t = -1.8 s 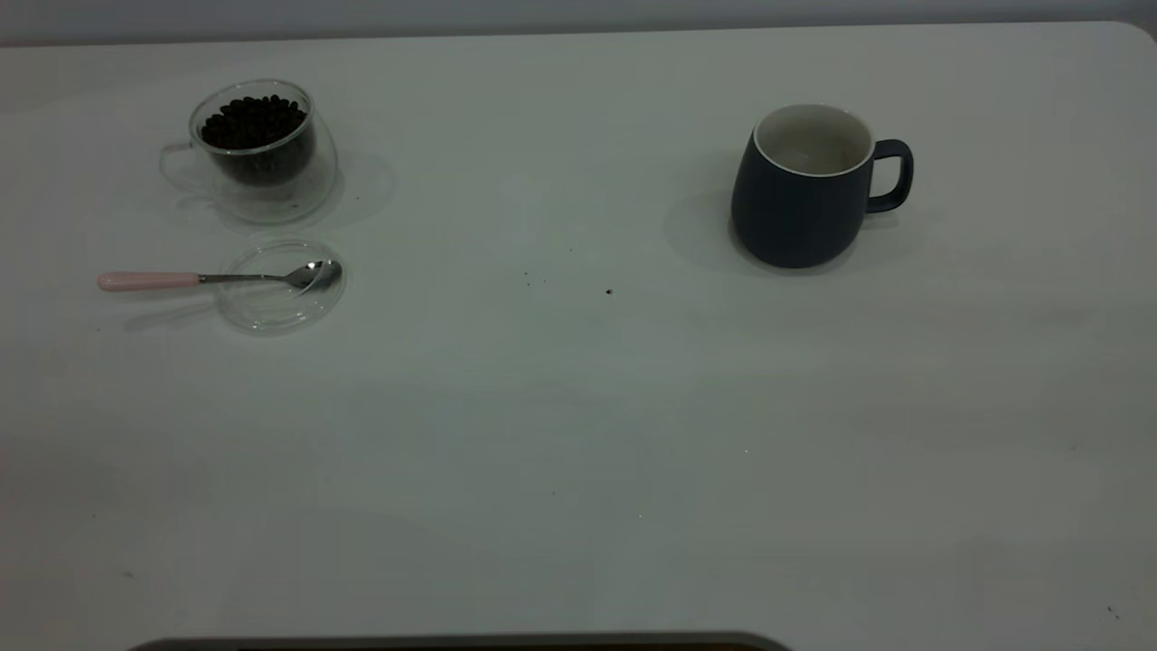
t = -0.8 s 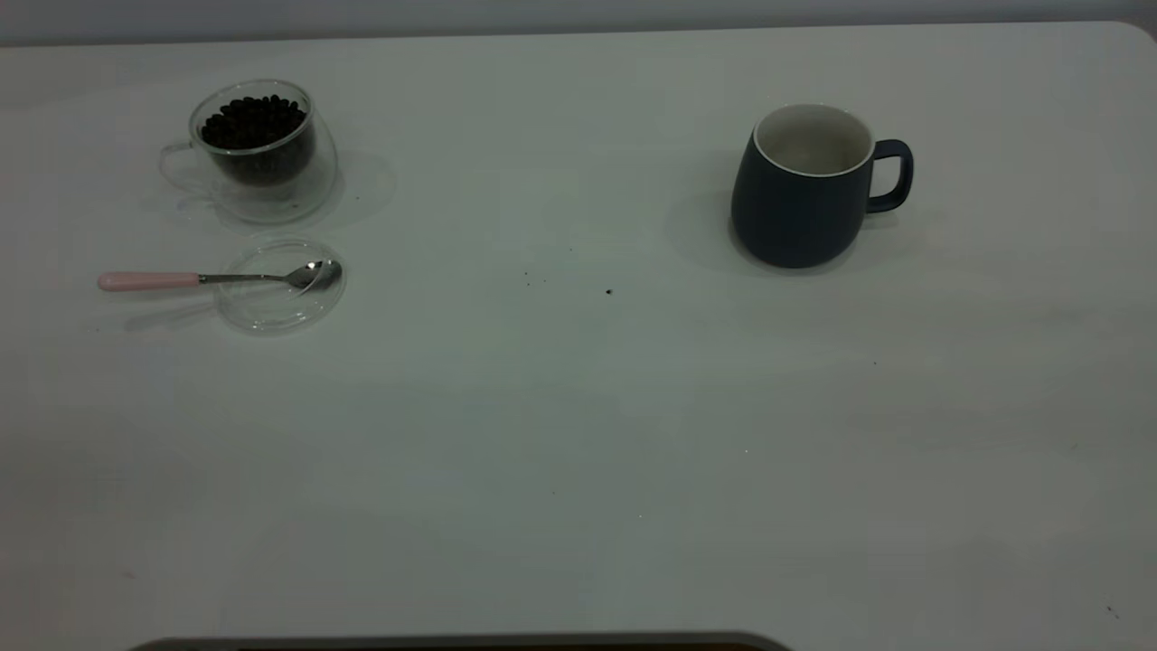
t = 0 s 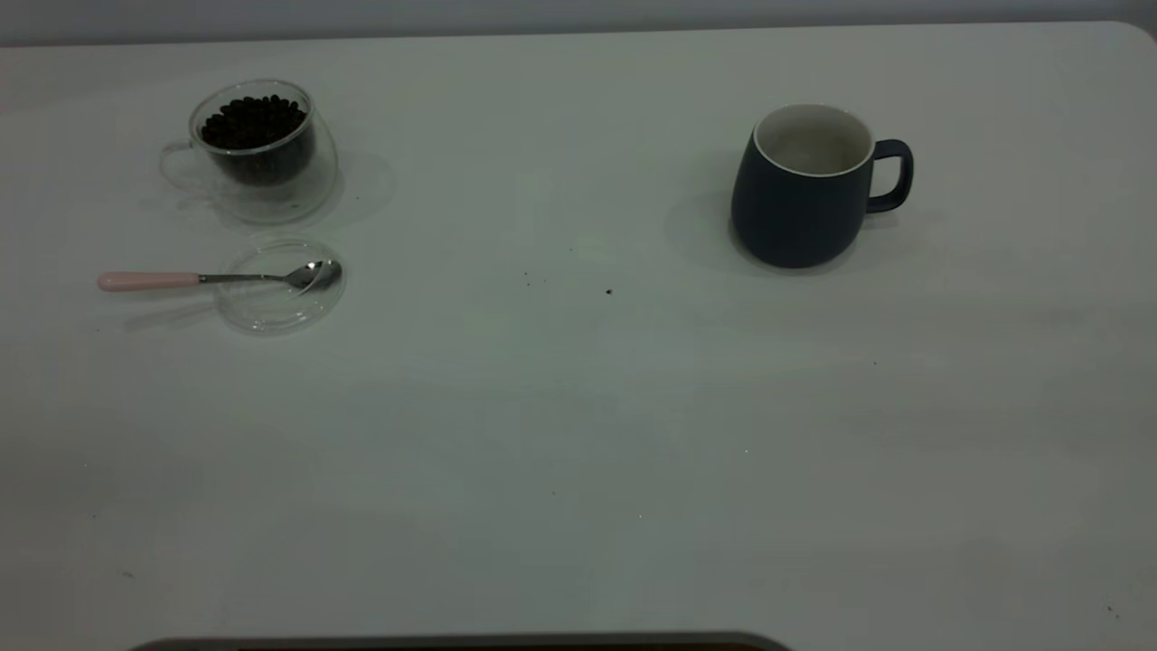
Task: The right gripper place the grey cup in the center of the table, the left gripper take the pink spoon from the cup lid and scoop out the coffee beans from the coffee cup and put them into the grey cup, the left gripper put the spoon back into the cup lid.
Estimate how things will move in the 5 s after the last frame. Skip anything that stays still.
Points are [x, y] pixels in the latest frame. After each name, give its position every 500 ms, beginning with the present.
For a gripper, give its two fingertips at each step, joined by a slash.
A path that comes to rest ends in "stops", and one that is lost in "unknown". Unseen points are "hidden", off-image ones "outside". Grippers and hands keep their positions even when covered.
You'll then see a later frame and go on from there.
dark grey mug: [810, 186] [810, 186] [810, 186] [810, 186] [810, 186] [783, 184] [689, 188] [600, 196] stops
robot's right gripper: outside outside outside [1024, 91]/[1075, 51] [951, 161]/[954, 99] [904, 204]/[906, 149] [739, 215]/[745, 161] [698, 204]/[710, 157] [803, 226]/[854, 209] outside outside

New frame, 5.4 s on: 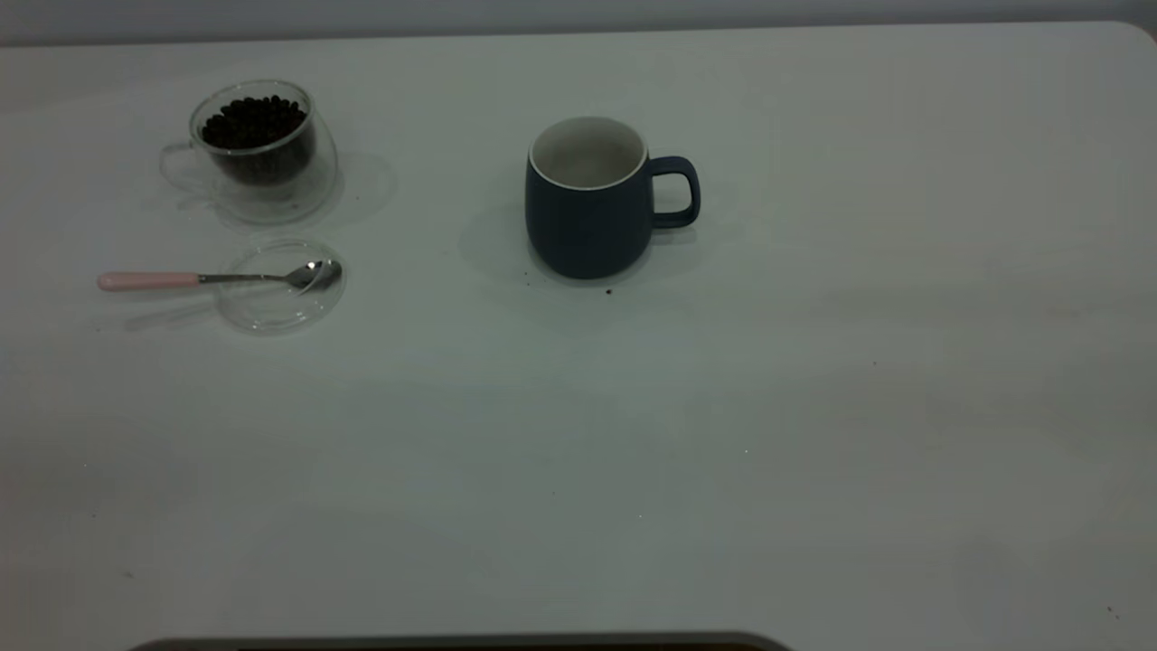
robot's left gripper: outside outside outside outside outside outside outside outside outside/[6, 202] [59, 291]/[87, 247] [140, 308]/[167, 270]

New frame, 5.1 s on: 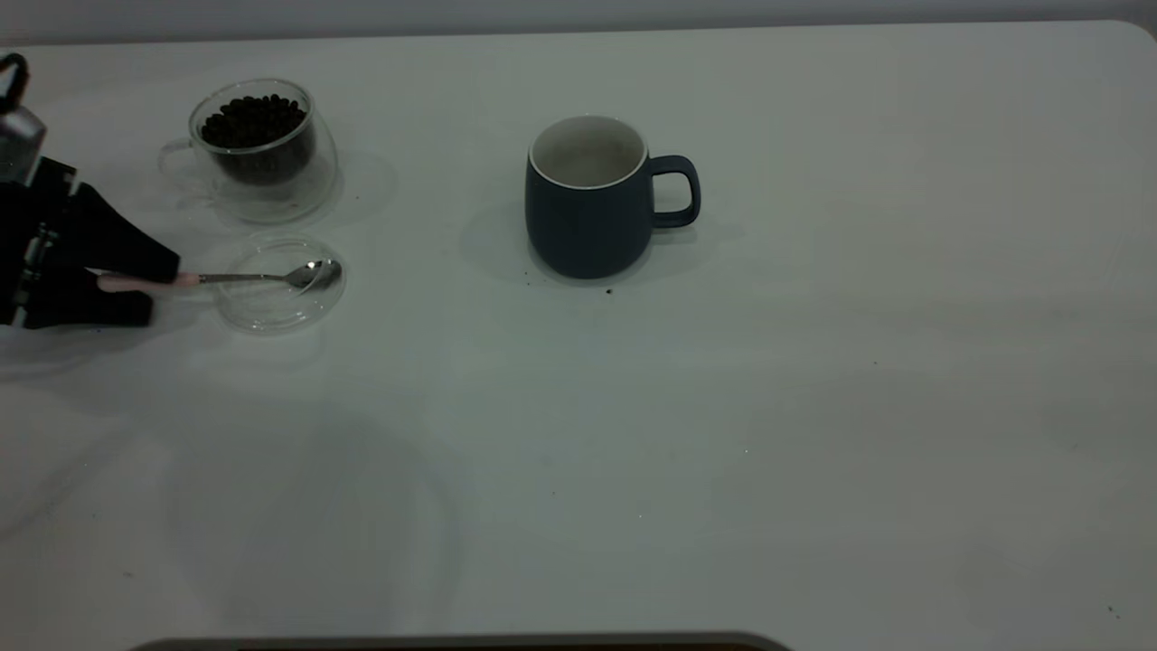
pink-handled spoon: [221, 278] [221, 278] [224, 266] [185, 203] [147, 123] [140, 55] [162, 122] [180, 131] [188, 131] [172, 118] [136, 115]
robot's left gripper: [150, 310]/[177, 272] [171, 307]/[195, 273] [186, 284]/[191, 276] [138, 261]/[143, 254] [100, 99]/[102, 91] [90, 54]/[95, 48] [129, 128]/[134, 122] [149, 147]/[153, 140] [157, 140]/[162, 132] [162, 126]/[166, 117] [96, 133]/[99, 123]

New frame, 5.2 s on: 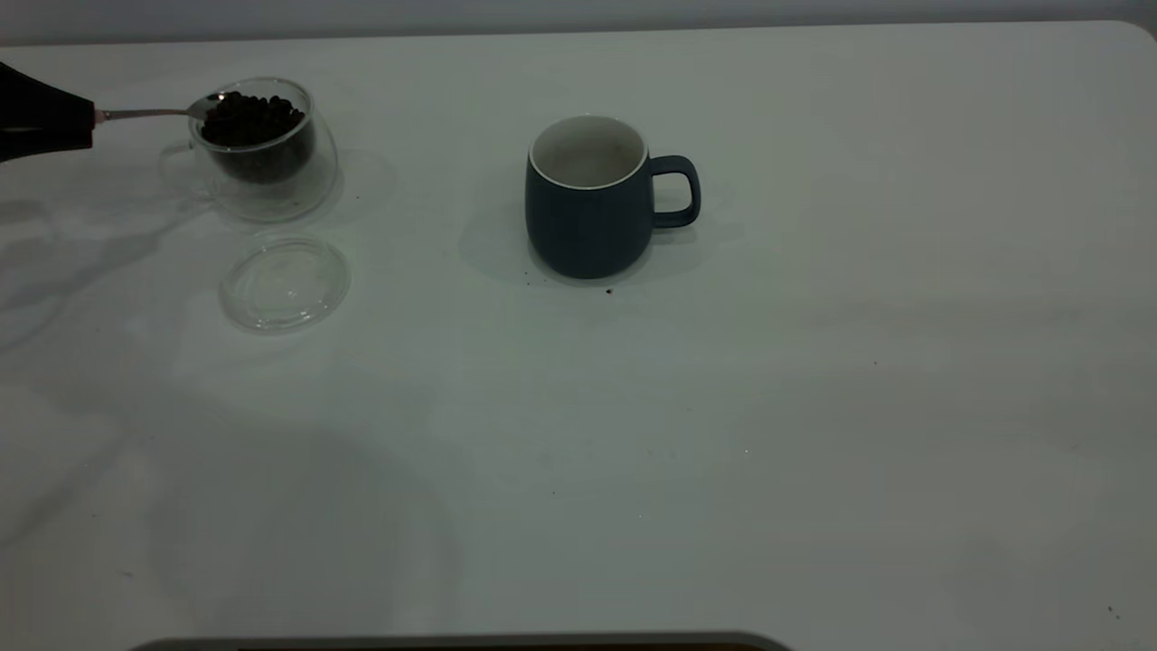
pink-handled spoon: [125, 114] [122, 110] [120, 106] [175, 103] [280, 83] [374, 90] [445, 105] [477, 119] [488, 110] hidden hidden
robot's left gripper: [88, 129]/[89, 118] [82, 124]/[82, 113] [80, 124]/[81, 112] [139, 122]/[139, 111] [255, 102]/[257, 90] [354, 106]/[356, 94] [426, 120]/[429, 109] [447, 135]/[451, 129] [480, 108]/[483, 108] [402, 38]/[403, 34] [136, 9]/[139, 0]

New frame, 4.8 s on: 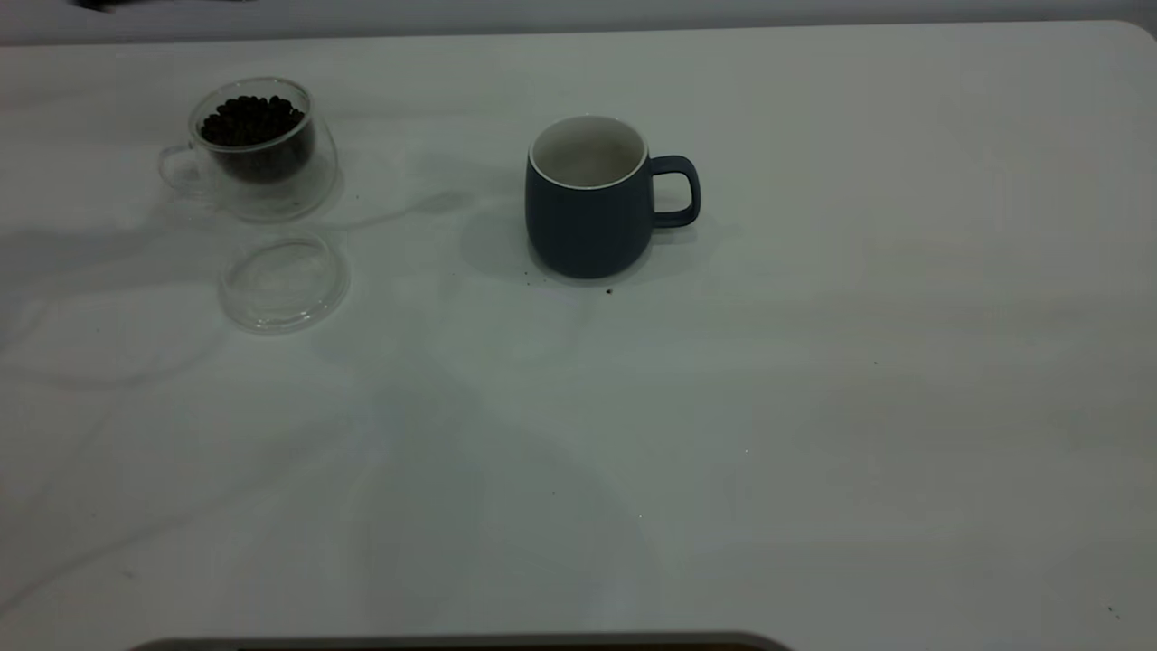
pink-handled spoon: hidden [114, 130] [149, 211] [193, 274] [208, 277] [211, 279] [217, 281] stops
robot's left gripper: outside [79, 98]/[82, 89] [98, 264]/[101, 256] [161, 284]/[163, 276] [171, 300]/[173, 292] [165, 313]/[176, 276] [16, 195]/[38, 148] outside outside outside outside

